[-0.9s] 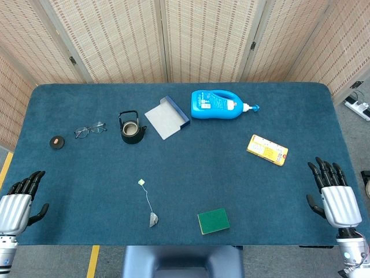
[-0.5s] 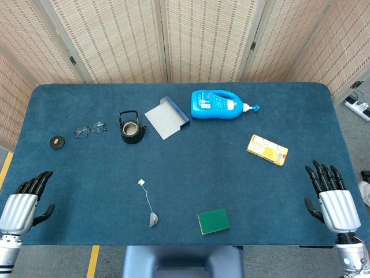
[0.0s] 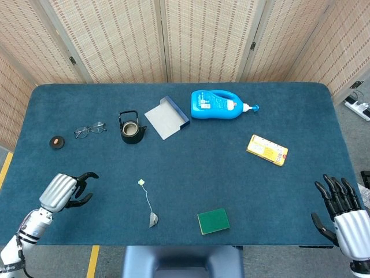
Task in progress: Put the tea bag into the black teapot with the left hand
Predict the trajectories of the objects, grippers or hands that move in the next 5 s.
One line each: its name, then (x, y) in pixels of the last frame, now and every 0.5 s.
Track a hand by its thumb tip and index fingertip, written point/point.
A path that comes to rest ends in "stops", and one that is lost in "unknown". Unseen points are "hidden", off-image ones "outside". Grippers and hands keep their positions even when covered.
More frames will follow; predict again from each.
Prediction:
tea bag with string and tag: (153, 219) (153, 219) (153, 219) (153, 219) (153, 219) (153, 219) (153, 219) (153, 219) (150, 212) (135, 169) (145, 156)
left robot hand: (91, 194)/(98, 177) (120, 190)/(125, 179) (139, 187)/(143, 181) (141, 186)/(145, 181) (140, 185)/(143, 181) (142, 184)/(145, 180) (142, 185)/(144, 181) (138, 185)/(140, 181) (131, 175)/(133, 172) (125, 152)/(127, 148) (130, 132)/(132, 128)
right robot hand: (313, 214)/(316, 182) (313, 219)/(315, 188) (313, 224)/(313, 193) (312, 226)/(312, 195) (311, 226)/(311, 196) (312, 227)/(312, 197) (312, 228)/(312, 197) (311, 228)/(312, 198) (312, 227)/(313, 197) (316, 220)/(319, 188) (323, 210)/(330, 176)

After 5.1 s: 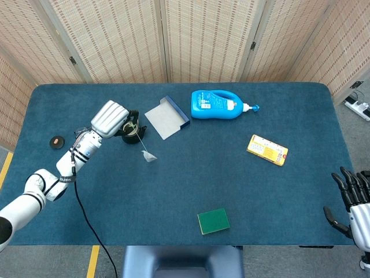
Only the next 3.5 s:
tea bag with string and tag: (149, 156) (136, 120) (136, 138) (138, 129) (127, 126) (131, 131) stops
left robot hand: (131, 129)/(134, 124) (130, 116)/(132, 111) (127, 112)/(128, 107) (123, 108)/(124, 103) (117, 108)/(119, 104) (127, 126)/(128, 121) (127, 130)/(138, 98) (105, 141)/(115, 107)
right robot hand: (325, 207)/(332, 174) (332, 197)/(343, 163) (331, 189)/(342, 155) (330, 185)/(340, 151) (328, 181)/(339, 148) (327, 182)/(338, 149) (325, 184)/(335, 150) (323, 185)/(330, 152)

